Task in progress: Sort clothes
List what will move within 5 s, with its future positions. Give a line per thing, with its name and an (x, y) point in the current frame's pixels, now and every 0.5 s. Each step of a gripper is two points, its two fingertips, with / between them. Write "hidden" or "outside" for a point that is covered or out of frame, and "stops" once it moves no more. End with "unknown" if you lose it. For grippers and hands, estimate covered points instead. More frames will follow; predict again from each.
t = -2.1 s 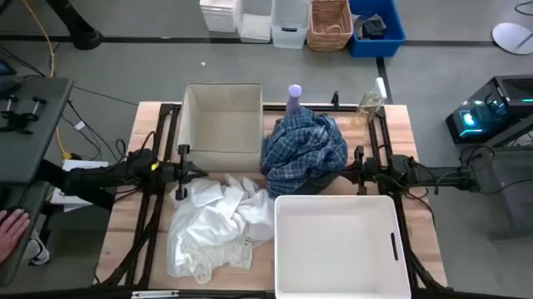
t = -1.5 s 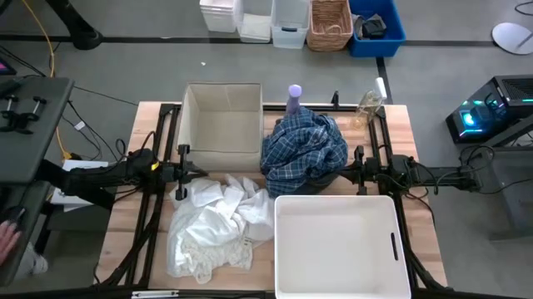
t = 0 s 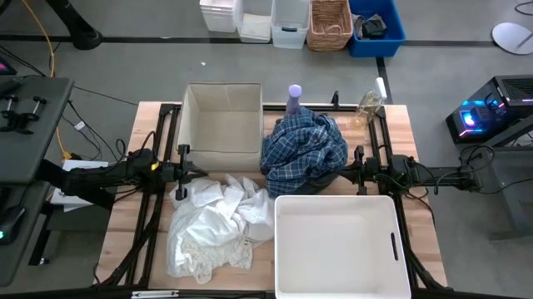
small white cloth: (218, 212) (218, 212) (218, 212) (218, 212) (218, 212) (218, 212) (218, 212) (218, 213) (219, 201) (221, 170) (224, 140)
robot's left gripper: (207, 175)/(207, 175) (207, 175)/(207, 175) (207, 175)/(207, 175) (207, 175)/(207, 175) (207, 175)/(207, 175) (183, 158)/(183, 159) (230, 187)/(226, 195) (233, 217)/(223, 229) (232, 218)/(225, 225) (240, 152)/(240, 152) (224, 81)/(224, 81)

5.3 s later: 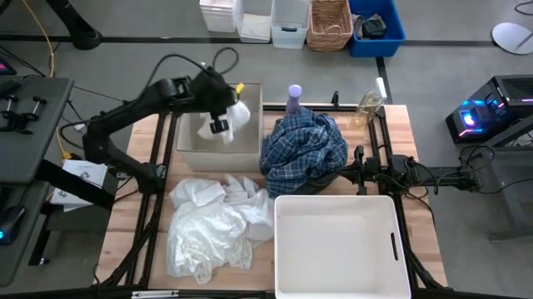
small white cloth: (225, 121) (233, 142) (234, 142) (234, 142) (234, 142) (234, 142) (234, 142) (234, 142) hidden hidden hidden
blue plaid shirt: (303, 151) (303, 151) (303, 151) (303, 152) (304, 151) (257, 111) (198, 120) (203, 135) stops
robot's left gripper: (228, 101)/(229, 105) (264, 104)/(265, 121) (289, 126)/(291, 141) (292, 133)/(296, 146) (300, 143)/(300, 144) (216, 26)/(216, 26) (197, 16)/(197, 16) (244, 97)/(244, 97) (230, 101)/(236, 111) (198, 143)/(204, 154) (184, 171)/(197, 177)

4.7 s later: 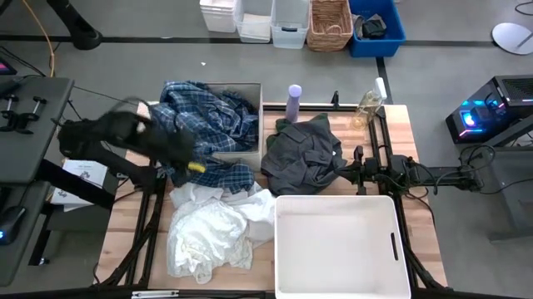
blue plaid shirt: (202, 135) (202, 135) (202, 135) (205, 133) (209, 127) (215, 115) (216, 117) (211, 118) stops
robot's left gripper: (189, 159)/(196, 172) (181, 172)/(194, 176) (173, 166)/(187, 166) (186, 158)/(187, 158) (194, 111)/(194, 111) (212, 52)/(212, 52) (228, 80)/(229, 80) (235, 133)/(235, 134) (235, 137)/(239, 143) (208, 96)/(217, 105) (164, 75)/(178, 79)

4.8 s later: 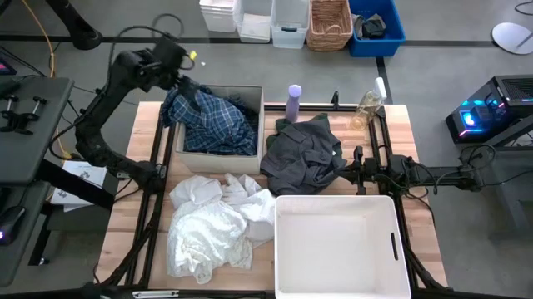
blue plaid shirt: (212, 122) (212, 122) (212, 122) (212, 122) (218, 121) (223, 128) stops
robot's left gripper: (170, 77)/(183, 83) (168, 81)/(181, 86) (171, 88)/(183, 94) (181, 93)/(183, 94) (202, 74)/(202, 74) (227, 125)/(227, 125) (219, 149)/(221, 151) (220, 120)/(226, 133) (206, 125)/(211, 138) (193, 110)/(193, 126) (199, 90)/(199, 98)

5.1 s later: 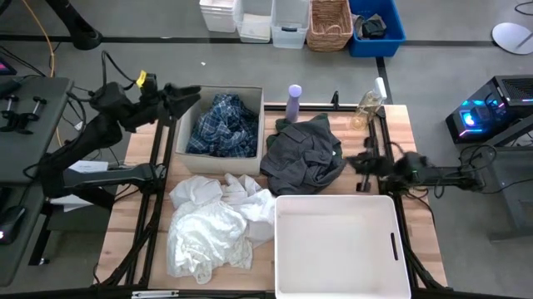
dark gray garment: (303, 156) (303, 156) (303, 156) (303, 156) (303, 157) (305, 155) (312, 150) (316, 188) (320, 226) (324, 239) (326, 241)
robot's left gripper: (200, 87)/(199, 95) (197, 83)/(199, 94) (188, 87)/(189, 100) (187, 91)/(188, 103) (195, 91)/(197, 103) (193, 90)/(195, 104) (192, 89)/(196, 104) (187, 82)/(193, 92) (190, 84)/(192, 89) (192, 80)/(192, 91) (201, 102)/(200, 117)
robot's right gripper: (345, 156)/(345, 156) (362, 117)/(362, 117) (311, 125)/(311, 125) (300, 142)/(302, 139) (301, 160)/(312, 150) (310, 162)/(312, 161) (324, 110)/(326, 109) (338, 163)/(337, 161) (335, 236)/(335, 233) (339, 276)/(343, 258) (294, 209)/(306, 200)

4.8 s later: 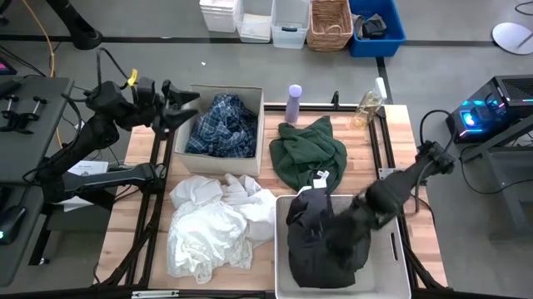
dark gray garment: (326, 241) (326, 241) (326, 241) (324, 241) (323, 242) (290, 168) (258, 80) (234, 86) (230, 119) (245, 123) (250, 126)
beige fabric bin: (220, 130) (220, 130) (220, 130) (220, 130) (220, 130) (220, 130) (220, 130) (220, 130) (227, 132) (237, 135) (239, 138)
robot's left gripper: (198, 95)/(196, 110) (202, 104)/(201, 120) (202, 104)/(201, 119) (202, 104)/(201, 118) (201, 103)/(201, 116) (193, 94)/(192, 111) (129, 61)/(119, 85) (121, 59)/(110, 83) (133, 63)/(122, 84) (141, 64)/(131, 85) (141, 64)/(131, 84)
robot's right gripper: (318, 274)/(325, 259) (306, 176)/(325, 170) (316, 214)/(331, 201) (317, 242)/(328, 223) (319, 241)/(319, 240) (315, 119)/(315, 119) (270, 16)/(270, 16) (217, 54)/(217, 54) (229, 133)/(229, 133) (249, 160)/(249, 160) (246, 168)/(250, 164)

